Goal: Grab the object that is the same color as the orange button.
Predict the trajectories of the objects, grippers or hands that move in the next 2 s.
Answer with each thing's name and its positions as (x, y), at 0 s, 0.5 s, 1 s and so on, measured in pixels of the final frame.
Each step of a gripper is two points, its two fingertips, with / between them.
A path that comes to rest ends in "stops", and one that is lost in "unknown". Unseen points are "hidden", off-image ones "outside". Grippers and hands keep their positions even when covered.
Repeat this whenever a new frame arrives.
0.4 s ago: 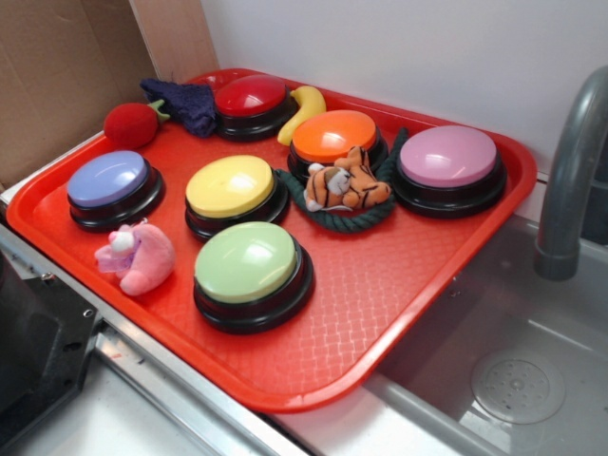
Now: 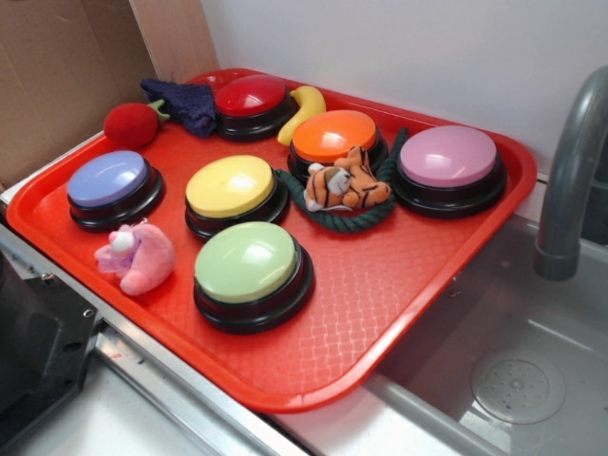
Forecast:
robot's right gripper: outside (100, 27)/(164, 46) (241, 107)/(314, 128) (305, 157)/(374, 178) (314, 173)/(379, 192)

